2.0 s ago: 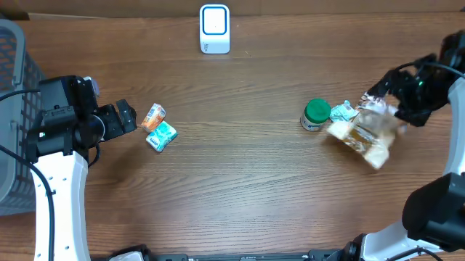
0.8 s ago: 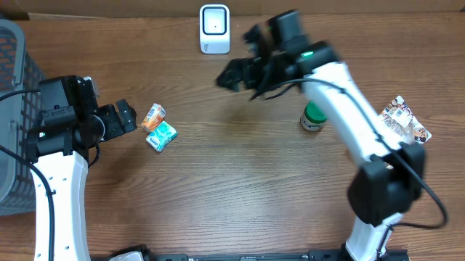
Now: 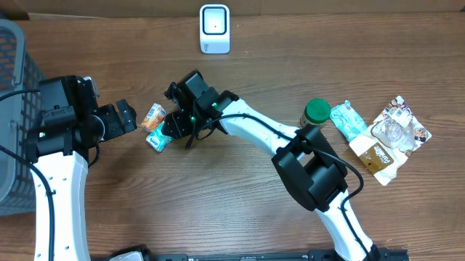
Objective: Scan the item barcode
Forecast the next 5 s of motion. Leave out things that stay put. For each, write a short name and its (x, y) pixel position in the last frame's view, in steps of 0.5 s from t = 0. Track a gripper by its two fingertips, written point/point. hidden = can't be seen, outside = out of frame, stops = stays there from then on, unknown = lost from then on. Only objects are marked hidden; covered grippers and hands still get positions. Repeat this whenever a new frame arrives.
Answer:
teal tissue pack: (161, 136) (161, 136) (161, 142) (210, 128) (225, 125) (226, 125) stops
robot's right gripper: (166, 131)/(176, 127) (170, 128)/(178, 125) (173, 139)/(173, 139) (224, 127)/(224, 127) (231, 131)/(250, 126) (232, 113)/(241, 106) (232, 118)/(238, 113) (238, 123)/(238, 123) (239, 120)/(247, 122) (238, 122)/(248, 121) (238, 127)/(238, 127)

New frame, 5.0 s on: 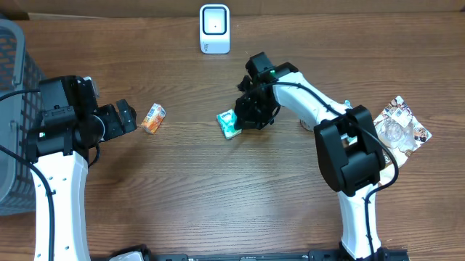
teal tissue pack: (229, 124) (234, 78) (240, 73) (245, 73) (244, 68) (232, 43) (220, 19) (216, 20) (214, 28) (316, 82) (355, 115)
robot's right gripper: (238, 127)/(238, 127) (244, 87)/(244, 87) (253, 80)/(253, 80) (250, 93)/(250, 93) (256, 39)/(256, 39) outside (229, 20)/(229, 20) (220, 25)/(220, 25) (231, 40)/(231, 40) (353, 82)/(353, 82) (351, 111)/(367, 121)

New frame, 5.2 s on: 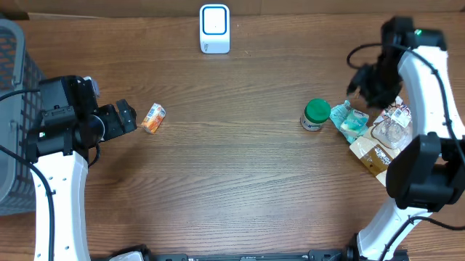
orange tissue pack: (153, 118) (153, 118) (153, 118) (154, 118) (159, 119) (183, 122) (228, 129) (228, 130) (228, 130) (227, 131) (226, 127)
robot's right gripper: (348, 92)/(366, 102) (257, 62)/(275, 67) (167, 94)/(190, 94) (152, 108)/(171, 108) (160, 116)/(161, 116) (198, 117)/(198, 117) (231, 125)/(234, 124) (218, 133)/(234, 127) (240, 126)/(252, 125) (238, 136)/(244, 136) (231, 141)/(231, 141)

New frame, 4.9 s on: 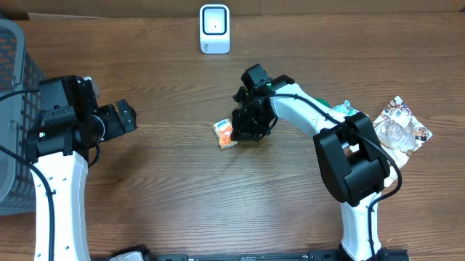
orange tissue pack: (225, 133) (227, 99) (232, 73) (228, 99) (217, 13) hidden hidden (218, 17) (219, 12) (247, 13) (330, 62)
robot's right gripper: (235, 139)/(235, 139) (238, 109)/(238, 109) (243, 85)/(243, 85) (236, 105)/(236, 105) (229, 18)/(229, 18) (222, 15)/(222, 15) (222, 26)/(222, 26) (227, 24)/(227, 24) (227, 23)/(227, 23) (253, 27)/(253, 27) (366, 78)/(366, 78)

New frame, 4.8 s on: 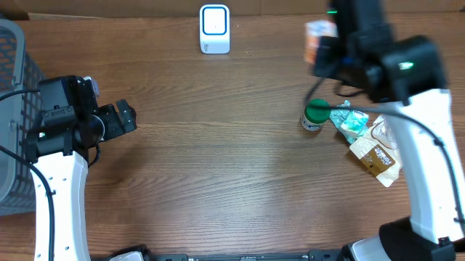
orange tissue pack: (320, 41) (345, 93) (341, 114) (333, 121) stops
robot's right gripper: (333, 61)/(333, 61) (363, 102)/(363, 102) (338, 114)/(347, 119) (338, 100)/(360, 107) (342, 127)/(382, 131) (352, 109)/(397, 103) (328, 139)/(367, 128) (320, 149)/(355, 143) stops

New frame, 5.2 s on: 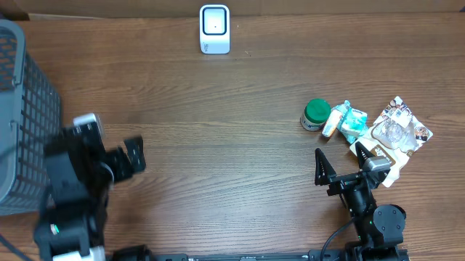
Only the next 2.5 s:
robot's left gripper: (94, 154)/(135, 142) (101, 146)/(141, 140) (112, 155)/(151, 151) stops

